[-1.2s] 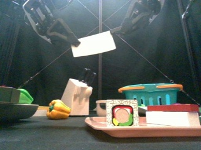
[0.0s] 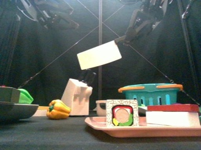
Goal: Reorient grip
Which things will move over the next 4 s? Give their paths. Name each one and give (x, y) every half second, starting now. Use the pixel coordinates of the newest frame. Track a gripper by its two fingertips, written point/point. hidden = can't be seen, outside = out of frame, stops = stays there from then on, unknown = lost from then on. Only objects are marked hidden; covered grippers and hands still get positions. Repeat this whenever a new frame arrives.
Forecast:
cleaver with black handle: (102, 53) (103, 54) (103, 55) (103, 57) (101, 54) (96, 46) (93, 37) stops
left gripper: (73, 11)/(78, 26) (71, 4)/(77, 16) (72, 10)/(73, 18) (78, 24)/(73, 26) (73, 11)/(74, 12) (61, 9)/(68, 17) (64, 19)/(70, 31) (71, 29)/(73, 35) (75, 35)/(74, 36)
right gripper: (126, 40)/(125, 43) (126, 40)/(125, 43) (126, 41)/(125, 45) (125, 43)/(124, 46) (124, 40)/(123, 43) (119, 35)/(118, 38) (117, 29)/(116, 32) stops

